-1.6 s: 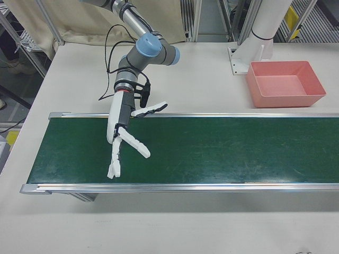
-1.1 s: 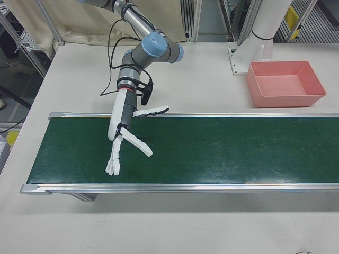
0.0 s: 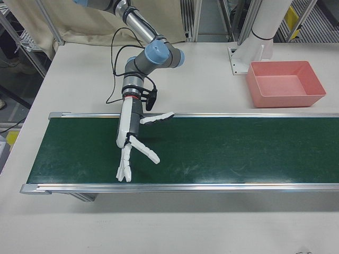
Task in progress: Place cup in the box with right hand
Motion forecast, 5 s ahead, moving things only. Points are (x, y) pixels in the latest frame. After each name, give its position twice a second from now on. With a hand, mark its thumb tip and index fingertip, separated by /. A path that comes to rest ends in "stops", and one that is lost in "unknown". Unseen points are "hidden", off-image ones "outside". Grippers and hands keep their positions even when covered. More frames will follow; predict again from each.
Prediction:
blue plastic cup: hidden hidden hidden hidden hidden hidden hidden hidden (338, 143) (323, 142) (307, 141)
white five-fingered robot hand: (174, 114)/(158, 162) (175, 114)/(160, 162) (177, 113)/(162, 162) (179, 114)/(165, 162) (180, 114)/(168, 162) (183, 117)/(171, 164) (186, 121)/(174, 168) (185, 121)/(173, 169) stops

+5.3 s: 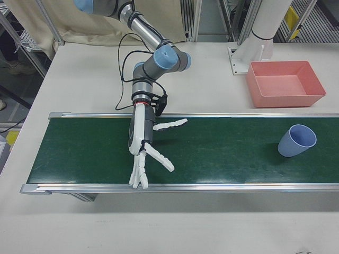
blue plastic cup: (297, 141) (277, 140) (257, 140) (237, 140) (217, 140) (197, 140) (177, 139) (164, 138) (161, 135) (174, 115) (199, 101)
white five-fingered robot hand: (187, 121)/(173, 170) (191, 119)/(178, 167) (192, 118)/(182, 165) (191, 118)/(180, 163) (189, 118)/(178, 162) (187, 118)/(175, 161) (184, 119)/(172, 161) (180, 119)/(167, 159) (176, 119)/(160, 154) (188, 97)/(174, 131) (211, 79)/(204, 110)

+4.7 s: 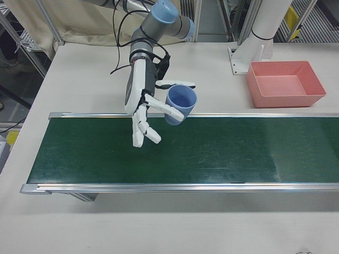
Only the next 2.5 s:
blue plastic cup: (181, 104) (213, 98) (245, 92) (277, 86) (302, 90) (305, 91)
white five-fingered robot hand: (195, 85)/(182, 119) (223, 75)/(219, 103) (250, 64)/(255, 87) (278, 54)/(292, 71) (282, 48)/(296, 72) (280, 41)/(297, 72)

